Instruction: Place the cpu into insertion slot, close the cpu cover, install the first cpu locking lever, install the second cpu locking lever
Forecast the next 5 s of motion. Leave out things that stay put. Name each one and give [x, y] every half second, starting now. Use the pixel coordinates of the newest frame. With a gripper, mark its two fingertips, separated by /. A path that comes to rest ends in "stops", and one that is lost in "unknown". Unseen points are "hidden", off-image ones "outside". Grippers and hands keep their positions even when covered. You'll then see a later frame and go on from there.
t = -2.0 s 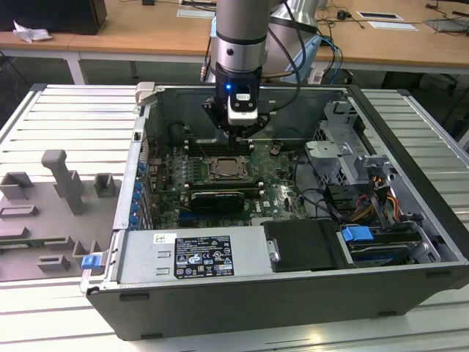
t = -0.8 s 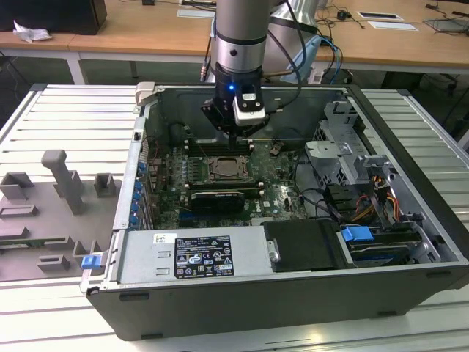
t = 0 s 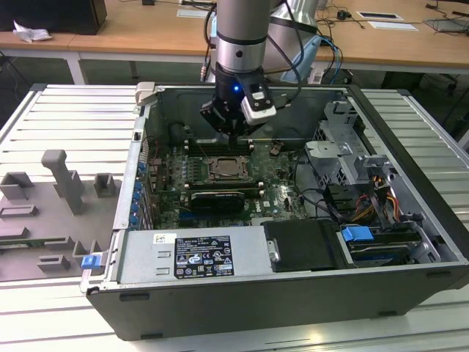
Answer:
gripper: [232, 150]/[232, 150] [232, 150]/[232, 150] [224, 150]/[224, 150] [214, 150]/[214, 150] [206, 150]/[206, 150] [197, 150]/[197, 150] [188, 150]/[188, 150] [187, 148]/[186, 148] [187, 146]/[186, 146] [188, 144]/[188, 144] [195, 144]/[195, 144]

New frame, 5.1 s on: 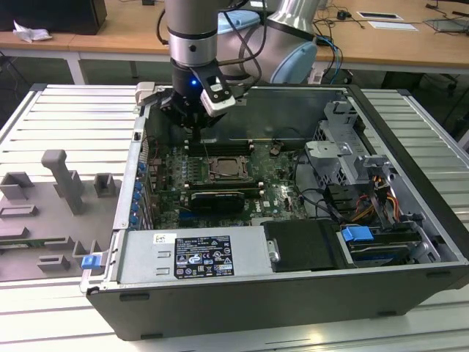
metal CPU locking lever: [206, 146] [207, 145] [209, 145] [211, 146] [220, 149] stops
gripper: [197, 144]/[197, 144] [202, 144]/[202, 144] [204, 144]/[203, 144] [205, 144]/[205, 144] [207, 144]/[206, 144] [208, 144]/[208, 144] [209, 144]/[209, 144] [210, 144]/[210, 144] stops

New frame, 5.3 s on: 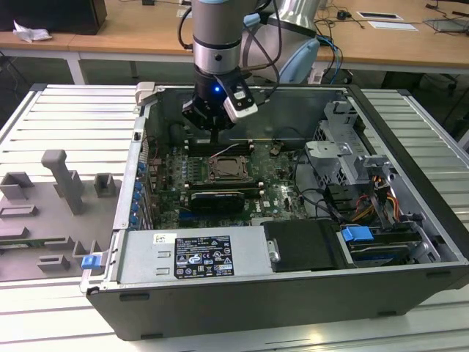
gripper: [214, 145]/[214, 145] [215, 145]/[215, 145] [219, 147]/[219, 147] [221, 148]/[221, 148] [226, 150]/[225, 150] [230, 151]/[229, 151] [232, 153]/[232, 153] stops

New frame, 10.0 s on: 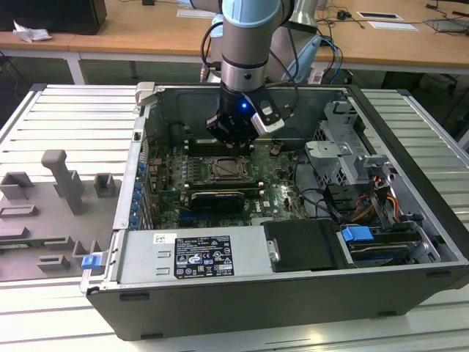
gripper: [235, 157]/[234, 157] [236, 146]/[235, 146] [236, 150]/[236, 150] [237, 163]/[237, 163] [237, 168]/[237, 168] [233, 173]/[233, 173] [223, 177]/[223, 177] [222, 176]/[222, 176] [223, 178]/[222, 178] [221, 178]/[221, 178] [214, 179]/[214, 179]

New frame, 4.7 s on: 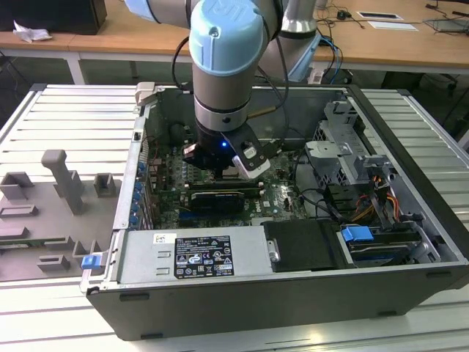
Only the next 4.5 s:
gripper: [219, 178]/[219, 178] [212, 179]/[212, 179] [212, 178]/[212, 178] [212, 181]/[212, 181] [212, 182]/[211, 182] [210, 184]/[210, 184] [209, 183]/[209, 183] [208, 182]/[208, 182] [208, 181]/[207, 181] [207, 177]/[207, 177]

